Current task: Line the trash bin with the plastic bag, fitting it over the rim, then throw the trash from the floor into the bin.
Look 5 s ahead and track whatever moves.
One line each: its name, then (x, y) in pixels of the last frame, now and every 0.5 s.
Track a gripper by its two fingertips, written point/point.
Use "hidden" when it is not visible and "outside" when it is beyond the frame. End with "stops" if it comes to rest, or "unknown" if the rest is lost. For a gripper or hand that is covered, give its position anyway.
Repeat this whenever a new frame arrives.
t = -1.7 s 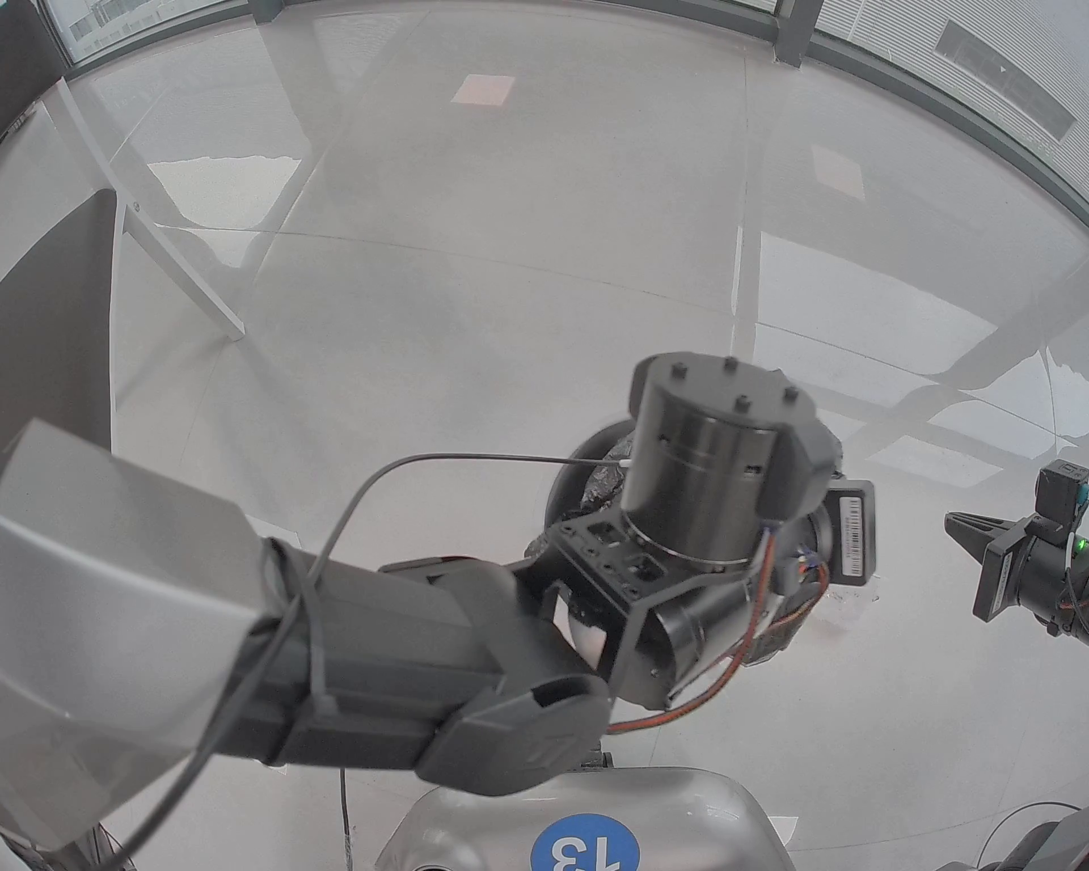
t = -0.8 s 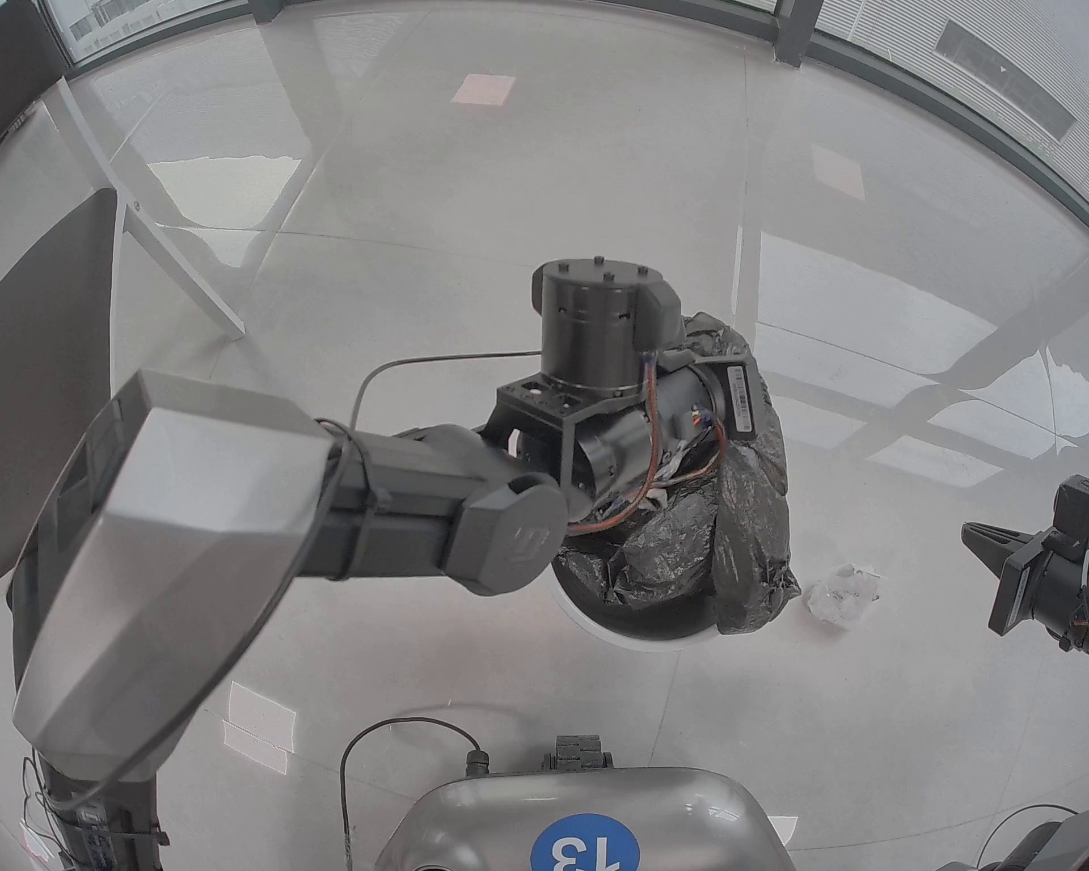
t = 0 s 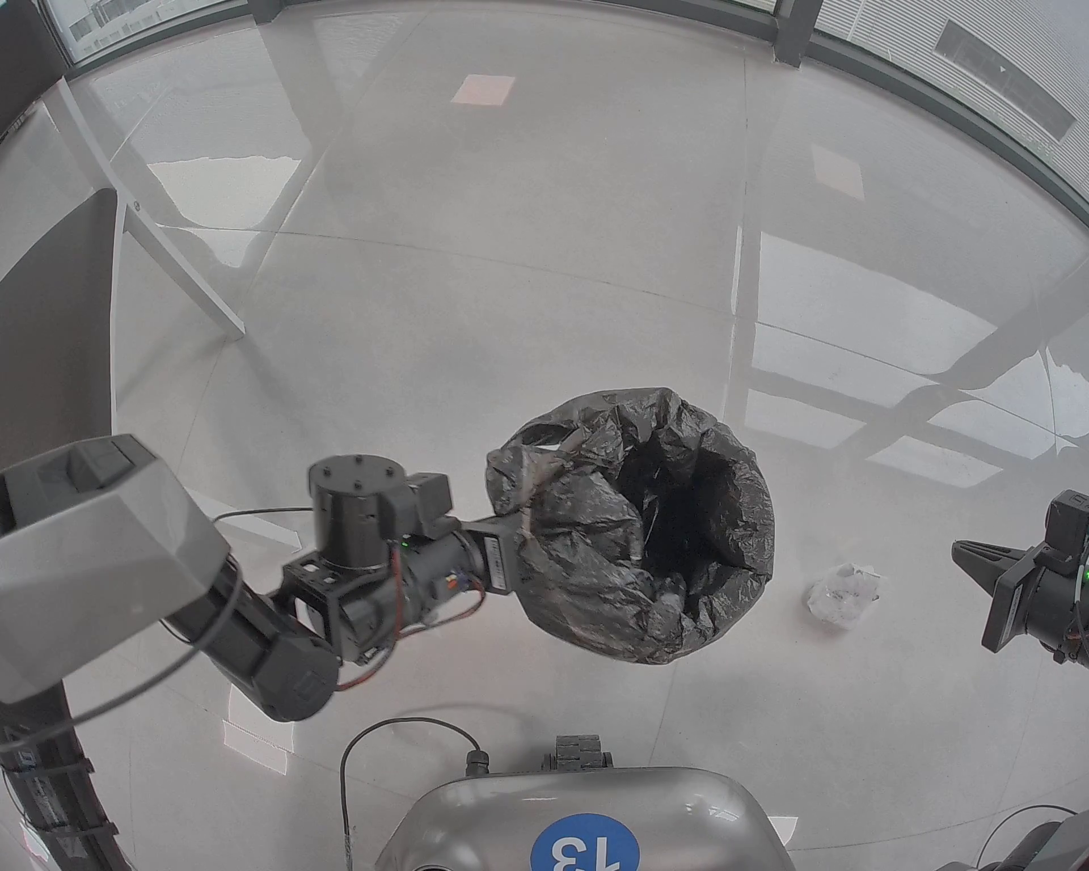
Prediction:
black plastic bag: (635, 524) (635, 525) (635, 526) (635, 526) (635, 526) (631, 451) (671, 434) (711, 418) (751, 417) (797, 448) (829, 477)
crumpled white plastic trash: (844, 595) (844, 595) (844, 595) (844, 595) (844, 592) (841, 538) (862, 525) (882, 513) (905, 511) (933, 531) (951, 548)
robot's left gripper: (515, 518)/(519, 519) (486, 494)/(491, 494) (442, 482)/(527, 487) (413, 535)/(502, 566) (365, 567)/(462, 603) (385, 535)/(497, 551) (392, 512)/(505, 521) (412, 490)/(525, 496) (427, 444)/(540, 439) (416, 442)/(528, 432) (409, 438)/(520, 426)
robot's right gripper: (956, 549)/(960, 547) (947, 547)/(951, 545) (947, 546)/(950, 544) (945, 546)/(948, 544) (934, 520)/(937, 518) (911, 516)/(915, 514) (892, 518)/(896, 515) (885, 481)/(889, 479) (832, 434)/(835, 432) (824, 448)/(828, 446) (872, 473)/(876, 471)

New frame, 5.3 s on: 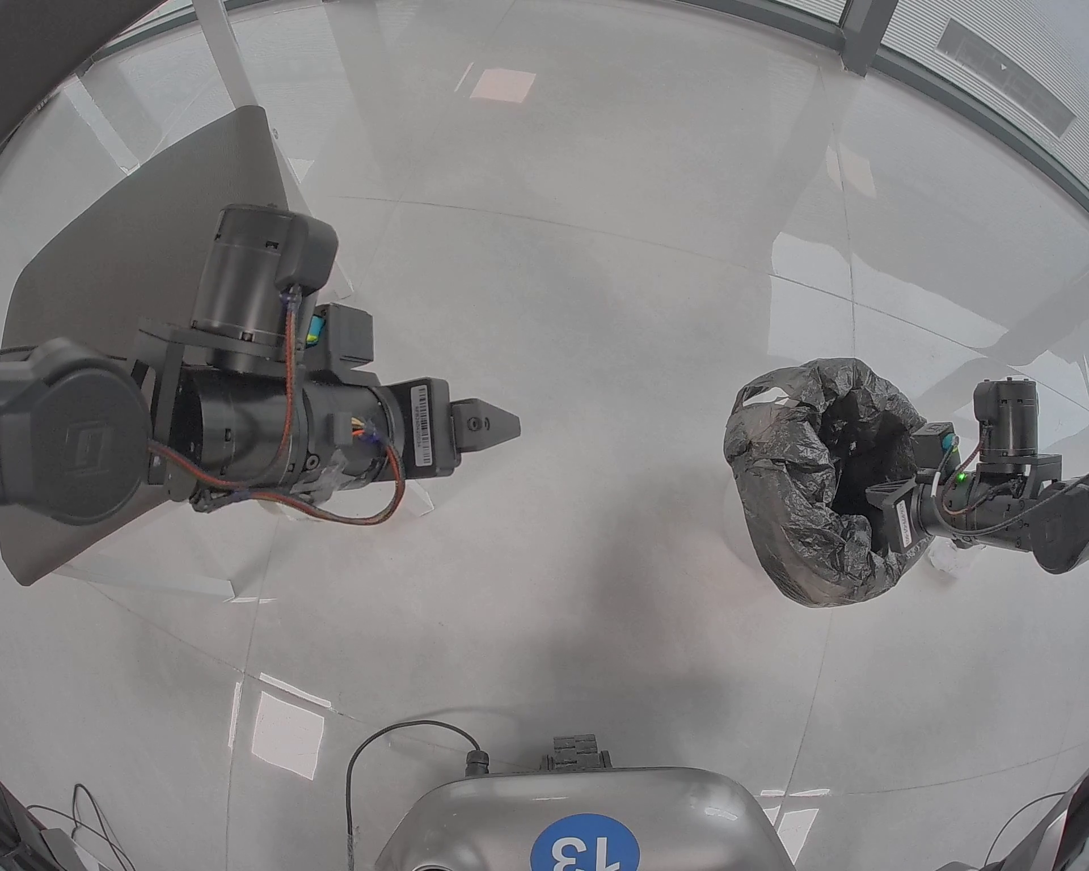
robot's left gripper: (393, 443)/(503, 430) (357, 450)/(464, 436) (355, 451)/(463, 438) (353, 447)/(460, 434) (350, 448)/(457, 434) (345, 448)/(452, 433) (336, 456)/(442, 443) (327, 455)/(432, 441) (324, 459)/(428, 446) (310, 469)/(413, 457) (306, 456)/(409, 441)
robot's right gripper: (869, 495)/(872, 493) (793, 494)/(796, 491) (811, 497)/(814, 494) (844, 527)/(847, 524) (834, 608)/(837, 605) (862, 518)/(865, 515) (822, 544)/(825, 541) (809, 546)/(812, 544) (827, 464)/(830, 462) (779, 457)/(782, 455) (796, 455)/(799, 453)

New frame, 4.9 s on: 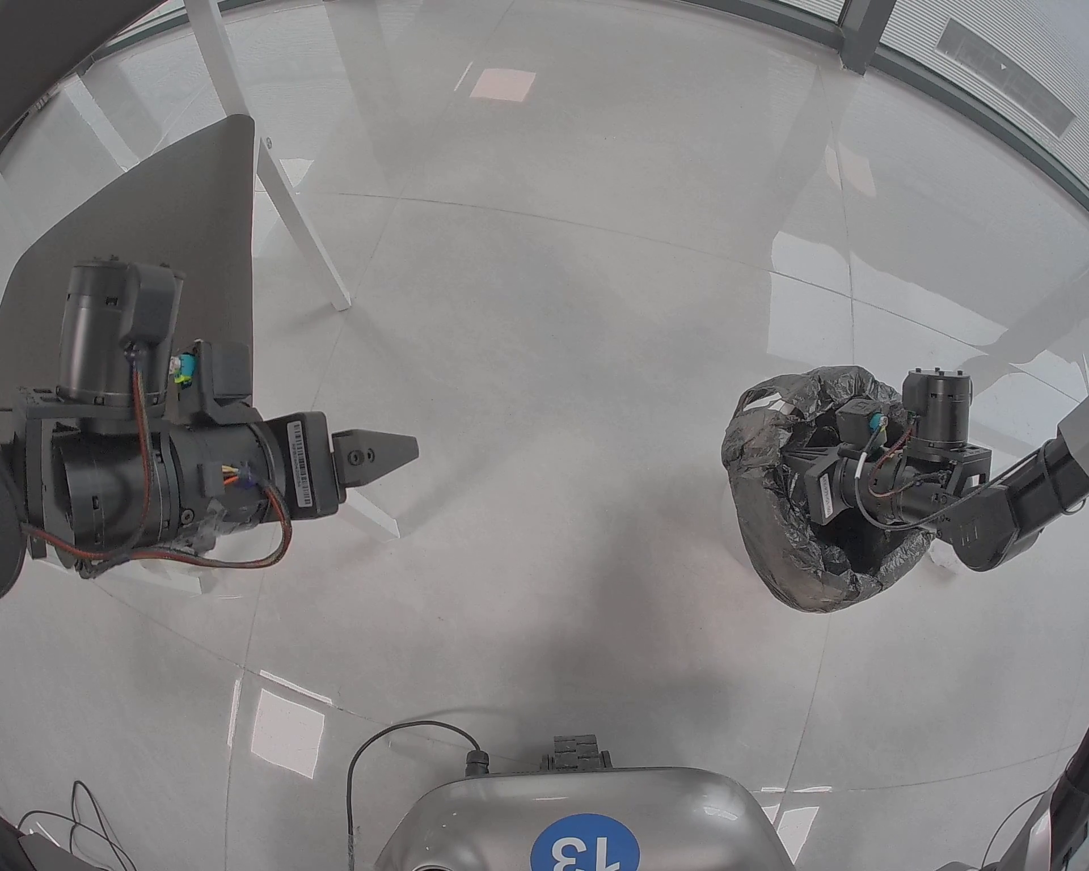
black plastic bag: (827, 487) (829, 487) (829, 487) (789, 489) (726, 475) (648, 450) (588, 404) (586, 416) (588, 447) stops
crumpled white plastic trash: (951, 550) (951, 550) (951, 550) (931, 550) (894, 541) (848, 526) (812, 492) (811, 503) (813, 526) stops
robot's left gripper: (303, 465)/(406, 452) (382, 467)/(498, 472) (475, 477)/(600, 491) (492, 493)/(618, 504) (500, 504)/(627, 512) (474, 503)/(602, 510) (476, 491)/(604, 495) (484, 481)/(612, 485) (481, 478)/(608, 480) (460, 472)/(584, 472) (432, 471)/(555, 468)
robot's right gripper: (785, 459)/(788, 457) (855, 486)/(858, 484) (932, 527)/(935, 525) (958, 549)/(965, 544) (936, 576)/(995, 540) (938, 591)/(995, 555) (935, 589)/(992, 554) (908, 549)/(964, 511) (866, 562)/(919, 524) (830, 553)/(878, 516) (810, 549)/(854, 509)

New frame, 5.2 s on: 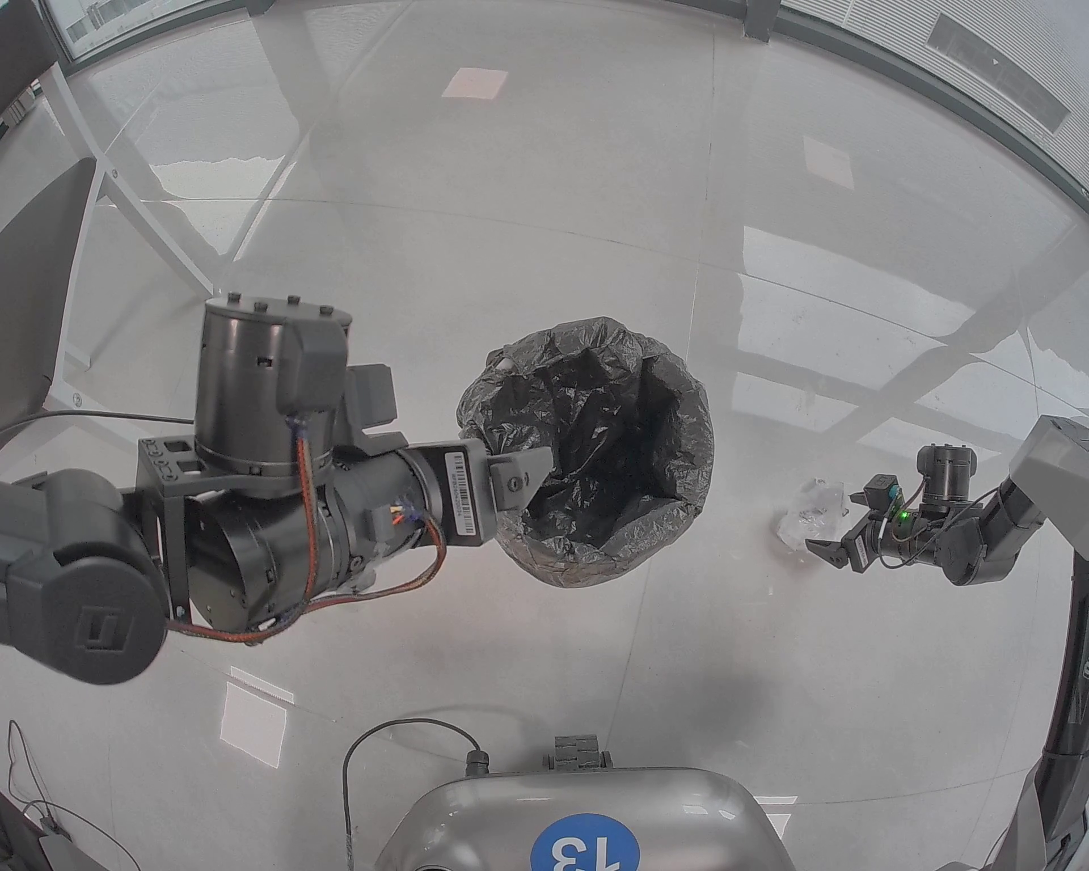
crumpled white plastic trash: (812, 522) (813, 527) (798, 541) (830, 471) (782, 335) (700, 269) (616, 378) (576, 455) stops
robot's left gripper: (423, 468)/(545, 465) (426, 462)/(547, 457) (423, 475)/(543, 471) (403, 500)/(521, 499) (331, 564)/(439, 571) (282, 571)/(385, 572) (272, 566)/(375, 566) (265, 573)/(368, 574) (178, 541)/(273, 558) (68, 538)/(157, 563) outside/(46, 625)
robot's right gripper: (812, 543)/(856, 502) (827, 536)/(870, 498) (812, 536)/(821, 527) (845, 461)/(849, 458) (836, 299)/(841, 295) (715, 260)/(722, 255) (647, 290)/(705, 244) (642, 287)/(735, 222) (812, 330)/(884, 267) (1079, 279)/outside outside

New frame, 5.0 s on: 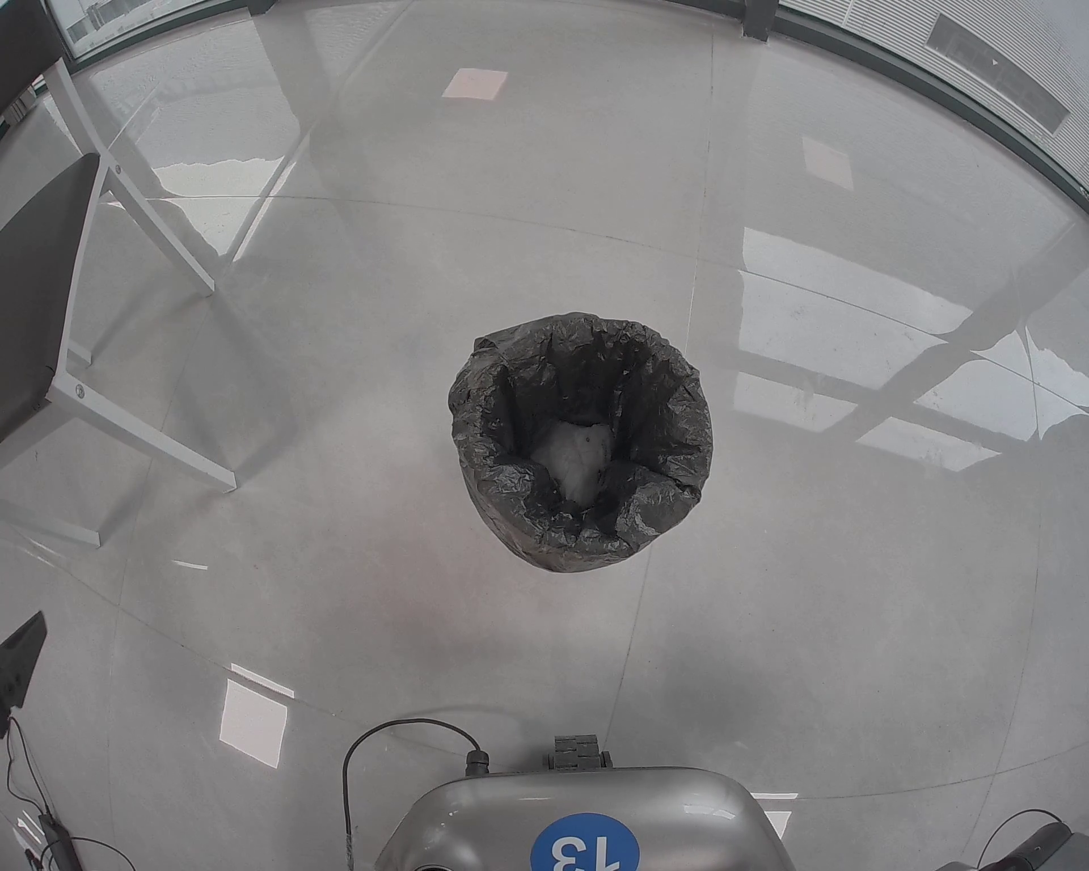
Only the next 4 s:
robot's left gripper: outside/(46, 625) outside outside/(37, 702) (27, 706)/(110, 744) (38, 714)/(117, 749) (80, 734)/(163, 789) (71, 733)/(152, 778) (63, 731)/(145, 771) (63, 732)/(144, 770)
robot's right gripper: outside outside (1043, 727)/outside (1030, 731)/outside (1015, 745)/(1079, 691) (1014, 745)/(1078, 692) (1019, 739)/(1080, 692) stops

